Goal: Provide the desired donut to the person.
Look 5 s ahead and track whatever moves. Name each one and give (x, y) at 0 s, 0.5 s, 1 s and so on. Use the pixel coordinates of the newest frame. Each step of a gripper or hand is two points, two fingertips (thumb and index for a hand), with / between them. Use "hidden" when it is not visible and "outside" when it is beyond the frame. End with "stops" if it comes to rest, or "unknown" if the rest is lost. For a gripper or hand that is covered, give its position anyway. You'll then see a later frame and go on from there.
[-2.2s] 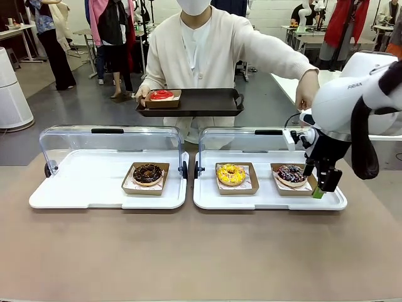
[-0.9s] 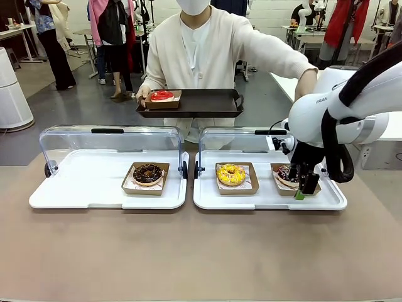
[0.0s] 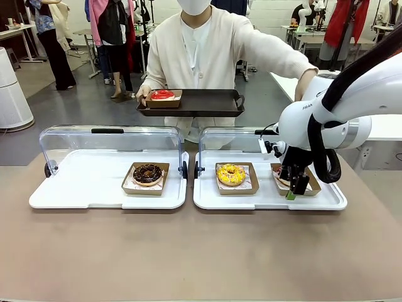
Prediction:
chocolate donut with colorful sprinkles in paper box: (295, 179) (295, 179) (294, 179) (294, 179) (279, 176) (270, 174) (275, 174) (283, 175) (295, 153) (293, 130) (289, 108)
yellow donut in paper box: (236, 178) (236, 178) (236, 178) (236, 178) (229, 179) (223, 180) stops
hand on the right: (296, 104)/(300, 113) (297, 104)/(300, 112) (298, 104)/(300, 112) (298, 104)/(301, 113) (299, 104)/(301, 112) (299, 103)/(302, 111) outside outside (271, 93)/(276, 99) (261, 94)/(265, 102) (249, 96)/(251, 106)
robot's right gripper: (283, 180)/(290, 199) (281, 177)/(288, 196) (280, 180)/(286, 198) (282, 189)/(284, 196) (282, 191)/(284, 196) (283, 192)/(283, 192) (285, 190)/(285, 190) (296, 188)/(296, 188) (308, 170)/(308, 171) (310, 121)/(310, 121) (294, 109)/(294, 109)

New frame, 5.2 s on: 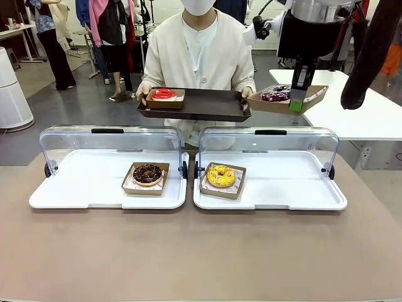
chocolate donut with colorful sprinkles in paper box: (287, 99) (289, 98) (290, 98) (290, 98) (267, 87) (243, 87) (231, 92) (230, 97) (229, 103) (229, 105) (229, 107)
red donut in paper box: (165, 98) (161, 103) (159, 108) stops
black serving tray: (194, 104) (194, 109) (196, 116) stops
hand on the left: (146, 94)/(145, 104) (139, 97)/(137, 111) (134, 102)/(134, 118) stops
hand on the right: (244, 96)/(245, 108) (248, 98)/(252, 114) (253, 100)/(257, 121) (254, 100)/(258, 121) (255, 98)/(258, 120) (255, 97)/(258, 119) (255, 96)/(258, 119) stops
robot's right gripper: (295, 109)/(295, 109) (298, 108)/(298, 108) (298, 108)/(298, 108) (298, 108)/(298, 108) (284, 96)/(284, 97) (234, 93)/(234, 93) (237, 94)/(237, 94) (231, 101)/(230, 101) (235, 108)/(235, 109) (237, 103)/(234, 112) (236, 100)/(232, 110)

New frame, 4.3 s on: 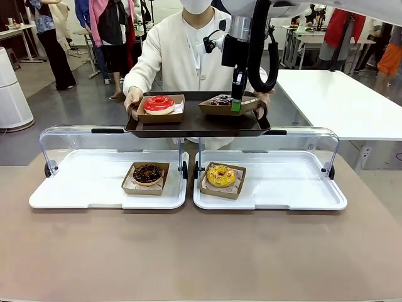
chocolate donut with colorful sprinkles in paper box: (229, 104) (229, 106) (228, 108) (225, 109) (223, 108) (229, 105) (245, 99) (266, 92) (281, 84) (286, 80) (307, 83)
red donut in paper box: (161, 108) (160, 108) (160, 108) (157, 108) (155, 108) (165, 105) (189, 99) (225, 97) (268, 96) (296, 94) (320, 98)
black serving tray: (198, 115) (197, 114) (196, 114) (193, 115) (192, 114) (200, 111) (219, 104) (247, 99) (278, 93) (295, 90) (317, 94)
hand on the left: (136, 101)/(136, 118) (136, 100)/(135, 118) (135, 100)/(135, 117) (132, 101)/(132, 118) (130, 101)/(131, 118) (140, 98)/(142, 115) (166, 93)/(168, 108) (205, 93)/(210, 105) (259, 95)/(264, 106) (295, 95)/(298, 103) (322, 101)/(324, 107)
hand on the right: (256, 94)/(259, 118) (255, 94)/(259, 117) (254, 93)/(258, 117) (251, 94)/(254, 117) (249, 93)/(252, 116) (252, 91)/(258, 108) (261, 87)/(272, 92) (268, 82)/(285, 79) (265, 75)/(282, 70) (266, 72)/(278, 67) (288, 76)/(299, 74)
robot's right gripper: (237, 105)/(234, 113) (237, 99)/(232, 111) (239, 96)/(235, 108) (248, 94)/(248, 105) (320, 81)/(332, 93) (364, 116)/(382, 132) (363, 117)/(379, 134) (363, 117)/(380, 134) (363, 117)/(380, 134) (366, 110)/(385, 126) outside

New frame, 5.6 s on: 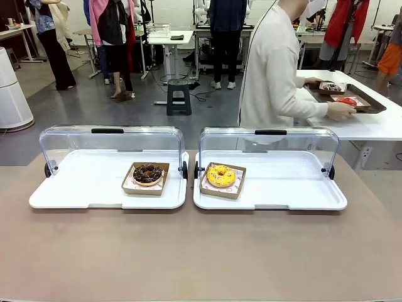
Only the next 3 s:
chocolate donut with colorful sprinkles in paper box: (332, 88) (336, 95) stops
red donut in paper box: (350, 103) (355, 109) stops
black serving tray: (344, 98) (348, 104) stops
hand on the left: (354, 108)/(356, 112) (361, 114)/(362, 120) (361, 116)/(362, 122) stops
hand on the right: (313, 81)/(323, 81) (318, 87)/(327, 87) (318, 89)/(327, 89) stops

